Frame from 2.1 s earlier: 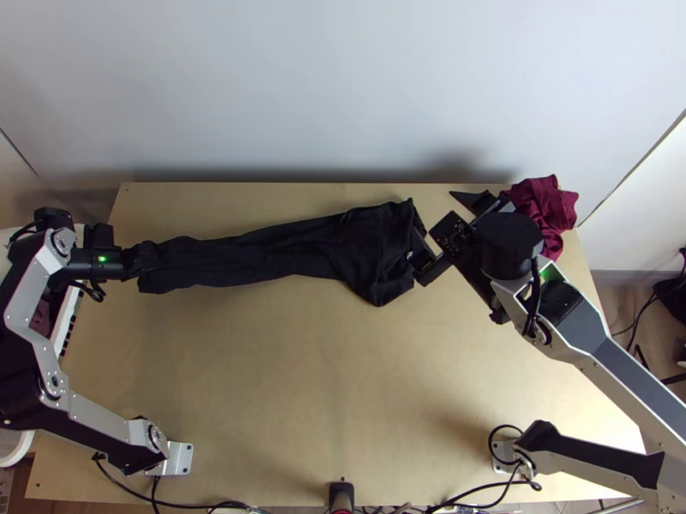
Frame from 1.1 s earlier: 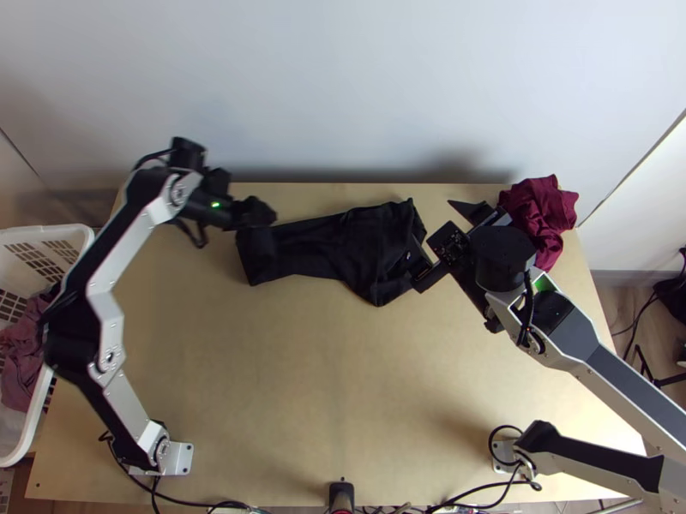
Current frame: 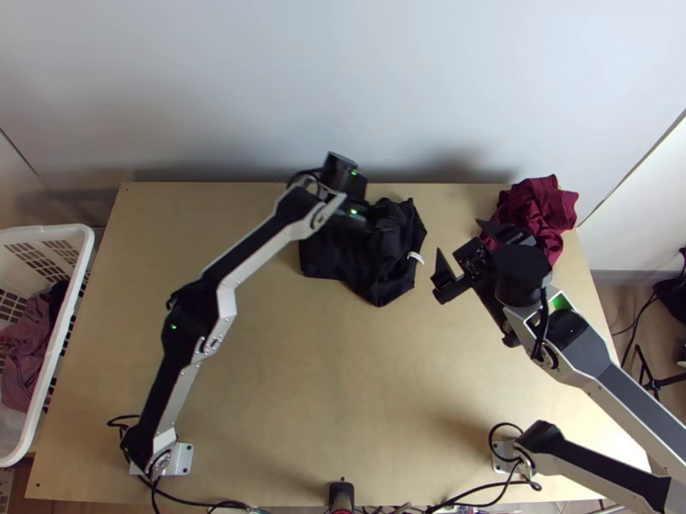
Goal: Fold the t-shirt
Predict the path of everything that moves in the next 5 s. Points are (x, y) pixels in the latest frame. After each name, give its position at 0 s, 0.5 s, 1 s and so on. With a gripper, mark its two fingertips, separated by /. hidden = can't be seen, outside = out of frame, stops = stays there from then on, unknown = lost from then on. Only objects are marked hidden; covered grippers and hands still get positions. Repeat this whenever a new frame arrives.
black garment: (363, 247) (368, 247) (377, 248) stops
robot's left gripper: (394, 229)/(396, 229) (400, 226)/(419, 224) (348, 199)/(376, 194) (254, 225)/(285, 225) (187, 236)/(222, 235) (156, 253)/(195, 251) (139, 274)/(179, 270) (131, 285)/(171, 280) (125, 287)/(163, 281) (123, 294)/(161, 287) (118, 295)/(154, 287)
robot's right gripper: (436, 248)/(478, 218) (445, 252)/(487, 224) (449, 256)/(494, 234) (430, 261)/(474, 244) (389, 271)/(429, 261) (365, 284)/(400, 290) (351, 315)/(383, 292) (367, 295)/(387, 264) (368, 274)/(384, 242) (365, 294)/(378, 259) (371, 324)/(379, 288)

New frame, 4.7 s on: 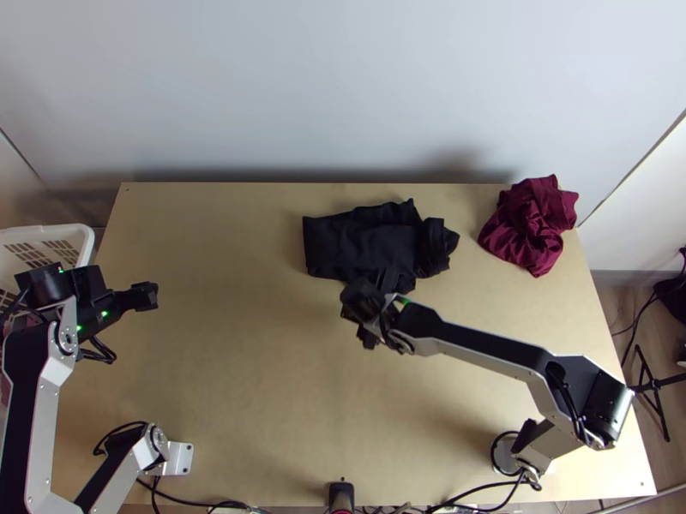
black garment: (377, 248) (377, 248) (377, 247) (377, 246) (377, 241) (378, 237) (393, 222) (474, 185) (548, 153) (549, 192) (543, 220)
robot's left gripper: (122, 295)/(159, 287) (115, 295)/(151, 287) (113, 297)/(149, 287) (110, 300)/(145, 290) (106, 303)/(141, 293) (101, 302)/(137, 292) (109, 304)/(143, 295) (113, 305)/(147, 297) (116, 307)/(151, 300) (115, 310)/(150, 304) (111, 310)/(147, 305)
robot's right gripper: (365, 312)/(375, 276) (372, 318)/(381, 282) (377, 310)/(386, 275) (380, 298)/(390, 264) (384, 267)/(387, 255) (389, 233)/(391, 230) (408, 197)/(410, 194) (495, 161)/(497, 158) (578, 131)/(582, 128) (579, 179)/(583, 177) (557, 235)/(560, 233)

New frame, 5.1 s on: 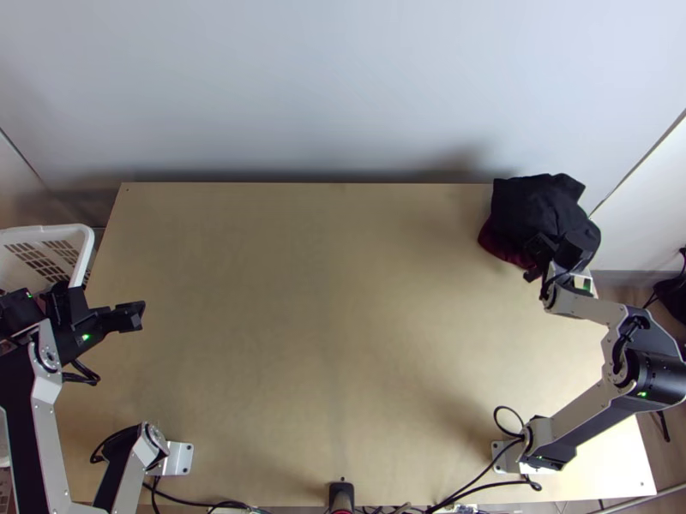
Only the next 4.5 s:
robot's left gripper: (110, 310)/(147, 305) (110, 309)/(147, 304) (108, 305)/(145, 301) (121, 286)/(156, 279) (96, 252)/(140, 247) (91, 272)/(137, 269) (113, 292)/(158, 292) (145, 314)/(185, 316) (143, 320)/(182, 319) (143, 320)/(182, 320)
robot's right gripper: (555, 239)/(558, 237) (543, 233)/(579, 211) (531, 253)/(579, 230) (548, 252)/(608, 245) (598, 244)/(656, 259) (583, 276)/(641, 287) (529, 293)/(582, 294) (493, 313)/(539, 308) stops

